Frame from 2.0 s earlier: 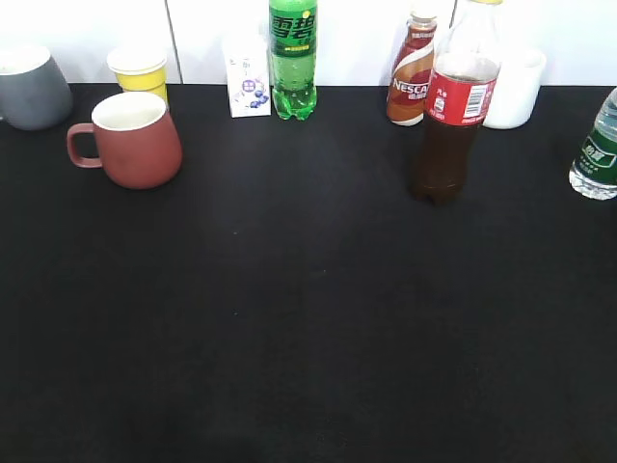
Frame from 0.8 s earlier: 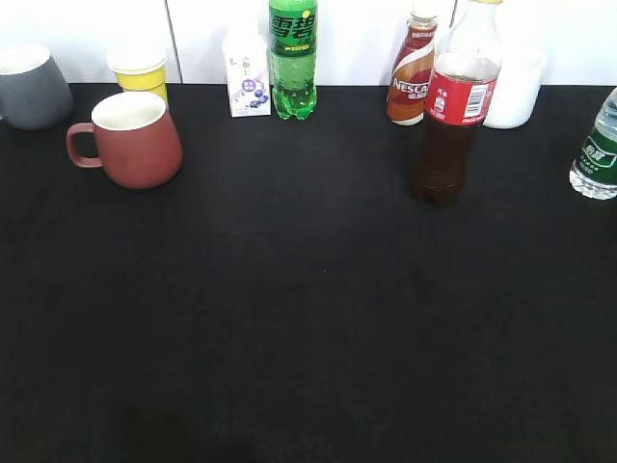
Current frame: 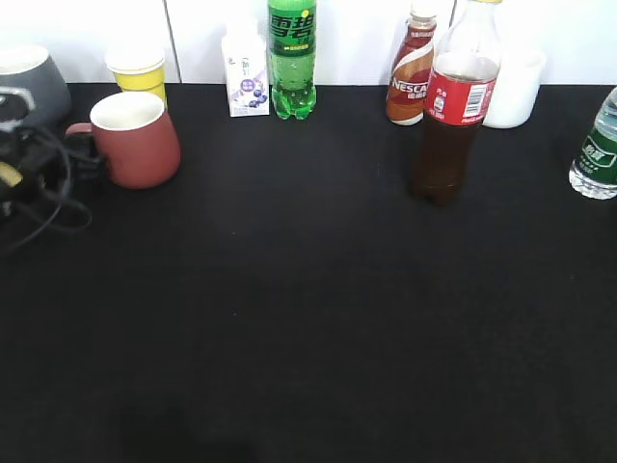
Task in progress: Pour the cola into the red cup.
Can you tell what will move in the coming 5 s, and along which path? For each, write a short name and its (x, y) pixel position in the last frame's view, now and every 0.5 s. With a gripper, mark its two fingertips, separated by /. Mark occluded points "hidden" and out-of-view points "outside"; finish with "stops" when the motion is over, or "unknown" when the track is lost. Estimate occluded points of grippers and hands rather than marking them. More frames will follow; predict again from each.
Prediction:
red cup: (131, 141) (141, 120) (250, 173) (248, 180) (248, 183) (248, 188) (249, 190) (257, 195) (303, 172) (363, 139) (384, 141)
cola bottle with red label: (457, 98) (457, 98) (457, 98) (457, 98) (456, 98) (455, 96) (456, 95) (466, 63) (495, 33) (530, 10) (542, 5)
robot's left gripper: (59, 142)/(98, 142) (98, 101)/(104, 103) (219, 123)/(225, 127) (217, 133)/(222, 138) (215, 133)/(221, 137) (214, 135)/(221, 140) (214, 136)/(221, 141) (216, 139)/(224, 145) (335, 106)/(343, 113) (332, 78)/(341, 84) (341, 80)/(350, 85)
robot's right gripper: outside outside outside outside (456, 142)/(511, 128) (428, 102)/(478, 85) (420, 100)/(460, 87) (411, 103)/(446, 81) outside (470, 3)/outside outside

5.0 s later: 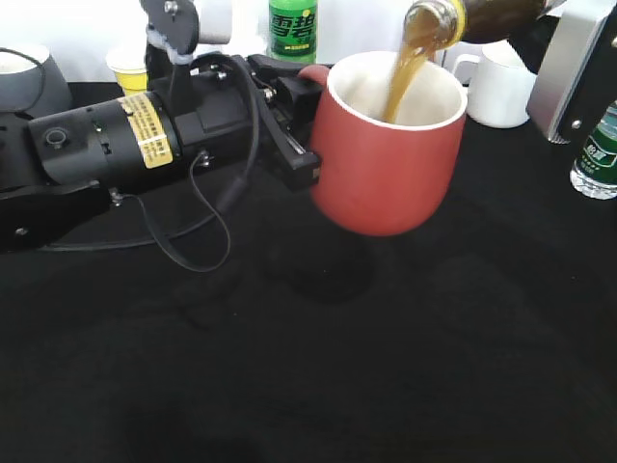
red cup: (385, 142) (387, 143) (388, 145) (386, 142) (338, 107) (175, 98) (107, 135) (112, 140) (117, 146) stops
cola bottle with red label: (542, 5) (543, 3) (543, 3) (540, 3) (523, 7) (493, 16) (489, 29) (480, 56) (472, 83) (468, 99) (469, 99)
robot's left gripper: (342, 80)/(350, 86) (345, 78)/(354, 84) (345, 78)/(354, 85) (345, 79)/(354, 85) (329, 58)/(338, 63) (73, 54)/(82, 56) (81, 129)/(89, 129) (55, 162)/(77, 162) outside/(16, 88) (2, 97)/(29, 103) outside/(26, 208)
robot's right gripper: outside outside outside outside outside outside outside outside (441, 95)/(478, 89) (441, 132)/(490, 123) (524, 155)/(582, 148)

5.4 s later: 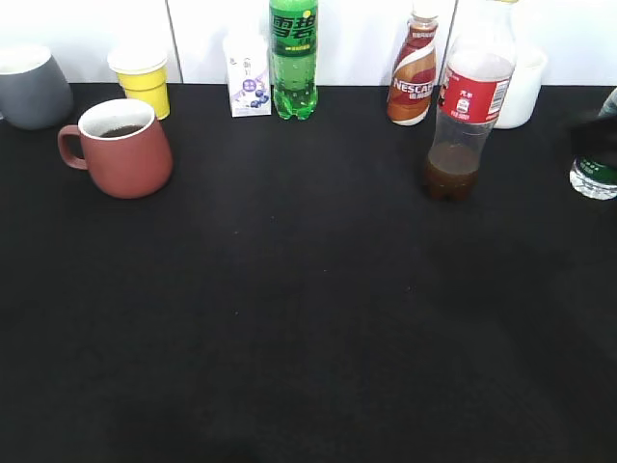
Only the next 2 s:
robot's right gripper: (577, 127)/outside outside stops

